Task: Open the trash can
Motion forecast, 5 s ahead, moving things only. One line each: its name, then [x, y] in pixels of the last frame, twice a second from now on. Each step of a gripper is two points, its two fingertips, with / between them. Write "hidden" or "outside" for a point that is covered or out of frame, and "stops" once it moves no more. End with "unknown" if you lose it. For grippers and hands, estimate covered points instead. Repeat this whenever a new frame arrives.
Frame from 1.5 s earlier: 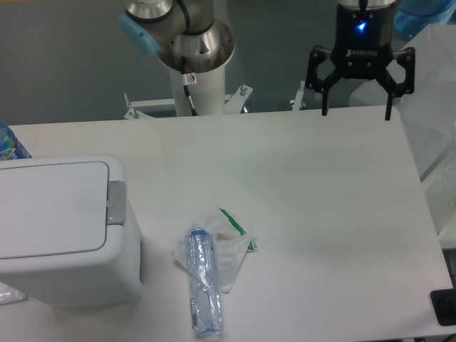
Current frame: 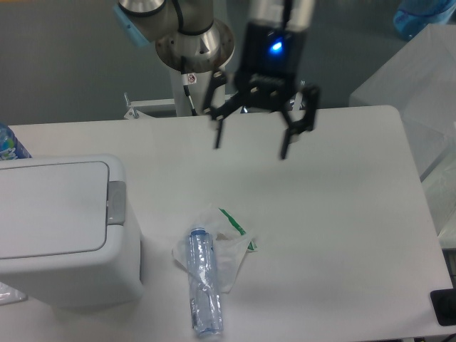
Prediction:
gripper: [280, 156]/[219, 146] [209, 194]/[149, 178] [197, 206]/[139, 189] [187, 210]/[131, 194] [176, 215]/[121, 199] [168, 222]/[114, 206] [168, 222]/[115, 206] [170, 221]/[117, 206] stops

